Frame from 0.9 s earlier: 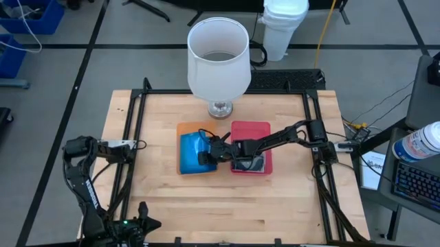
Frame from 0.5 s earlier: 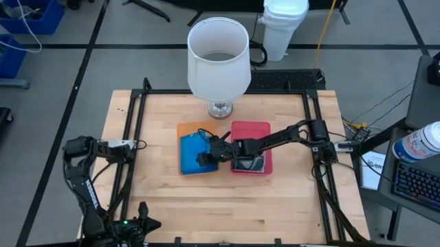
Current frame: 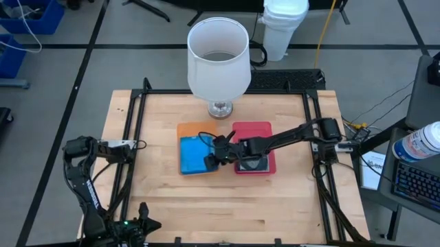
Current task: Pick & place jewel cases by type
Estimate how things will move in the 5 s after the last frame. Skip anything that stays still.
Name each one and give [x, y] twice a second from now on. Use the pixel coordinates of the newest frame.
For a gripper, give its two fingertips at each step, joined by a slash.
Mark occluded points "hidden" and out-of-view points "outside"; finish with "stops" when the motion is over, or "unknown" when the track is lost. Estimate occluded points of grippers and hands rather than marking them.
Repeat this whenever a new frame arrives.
robot's left gripper: [162, 225]/[162, 227] [175, 227]/[175, 228] [185, 186]/[185, 186] [154, 158]/[154, 159] [166, 165]/[166, 165] [158, 155]/[158, 155] [170, 159]/[170, 159] stops
robot's right gripper: [204, 161]/[209, 159] [212, 162]/[214, 156] [223, 171]/[223, 170] [263, 151]/[263, 151] [269, 144]/[269, 144] [276, 140]/[276, 140] stops

